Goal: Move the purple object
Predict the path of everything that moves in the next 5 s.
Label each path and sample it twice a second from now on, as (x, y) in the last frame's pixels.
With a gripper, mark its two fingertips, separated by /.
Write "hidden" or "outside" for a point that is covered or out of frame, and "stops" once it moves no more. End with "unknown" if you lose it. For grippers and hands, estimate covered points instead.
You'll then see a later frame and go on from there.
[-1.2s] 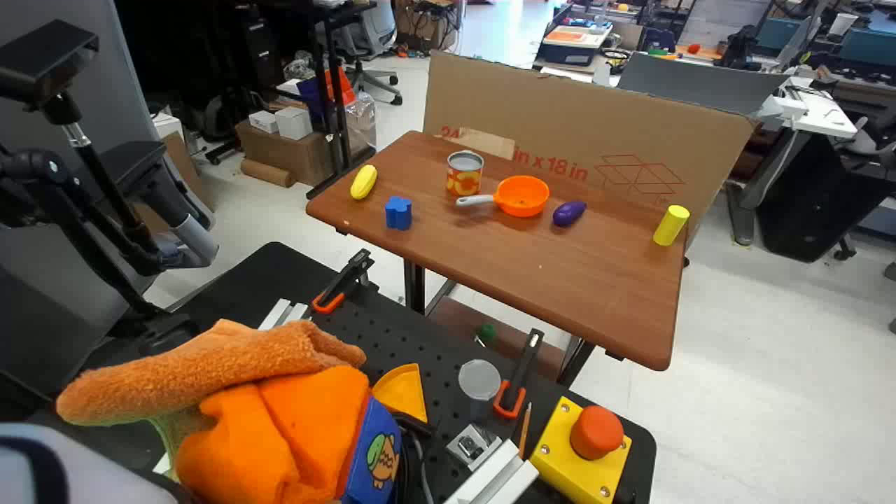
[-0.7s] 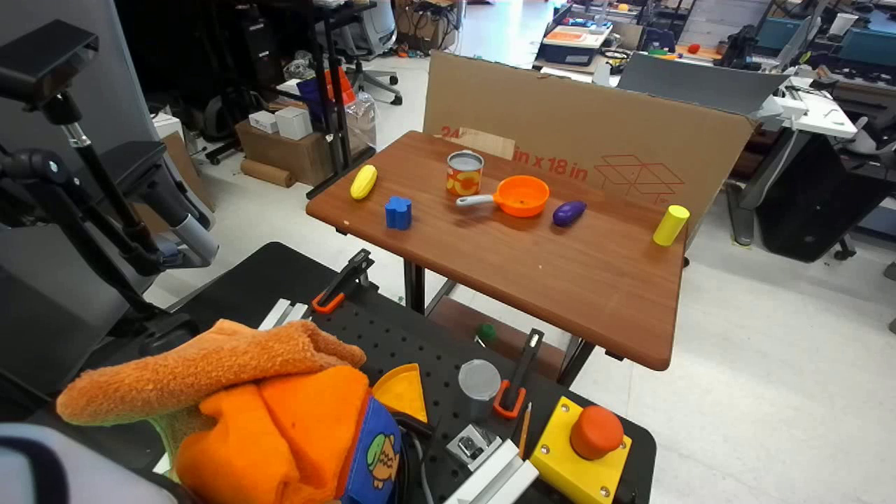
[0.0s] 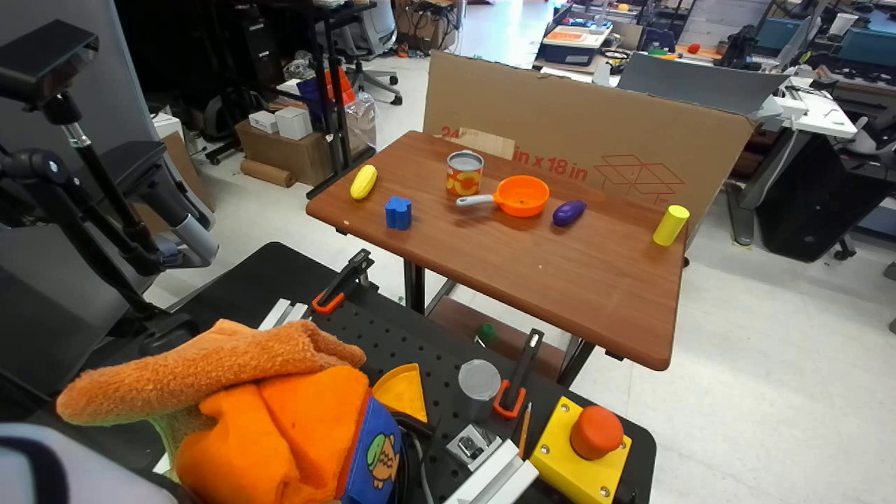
purple toy eggplant: (568, 213) (568, 213) (568, 213) (568, 213) (568, 213) (568, 213) (568, 213) (568, 213) (575, 215) (582, 218) (617, 238)
gripper: outside outside (639, 1)/outside (656, 109)/(596, 77) (643, 169)/(589, 143) (640, 195)/(590, 168) (616, 207)/(570, 179) (608, 229)/(563, 202) (594, 232)/(569, 217) (587, 230)/(570, 221) (628, 252)/(604, 243)

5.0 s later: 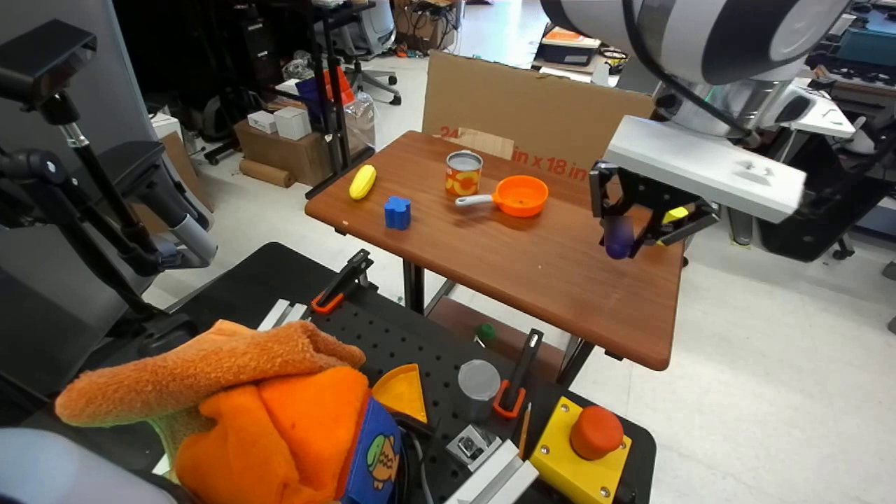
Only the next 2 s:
purple toy eggplant: (617, 238) (648, 275) (645, 291) (637, 302) (622, 300)
gripper: (628, 252)/(604, 243) (661, 291)/(634, 279) (656, 306)/(631, 295) (650, 317)/(625, 305) (666, 319)/(605, 291)

